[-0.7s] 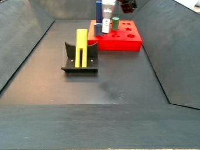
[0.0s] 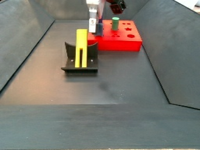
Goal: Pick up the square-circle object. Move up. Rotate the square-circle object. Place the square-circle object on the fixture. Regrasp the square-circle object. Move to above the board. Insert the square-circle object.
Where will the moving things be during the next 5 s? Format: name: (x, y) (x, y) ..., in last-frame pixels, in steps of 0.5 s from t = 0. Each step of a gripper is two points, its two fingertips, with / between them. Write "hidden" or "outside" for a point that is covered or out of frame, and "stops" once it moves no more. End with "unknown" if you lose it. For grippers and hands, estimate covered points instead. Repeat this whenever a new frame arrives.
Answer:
yellow two-pronged square-circle peg: (81, 48) (81, 47) (80, 46) (79, 45) (75, 31) (70, 16) (67, 3) (82, 0) (106, 0) hidden hidden
gripper: (94, 34)/(92, 32) (88, 34)/(85, 32) (83, 34)/(79, 32) (79, 34)/(77, 33) (74, 20)/(71, 18) (68, 0)/outside outside outside outside outside outside

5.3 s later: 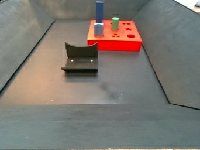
yellow two-pronged square-circle peg: hidden hidden (115, 0) (117, 0) (122, 0) (125, 3) (126, 5) (128, 7) (128, 9) (127, 12) (127, 14)
gripper: outside outside outside outside outside outside outside outside outside (126, 3)/(127, 5) (125, 8)/(126, 11)

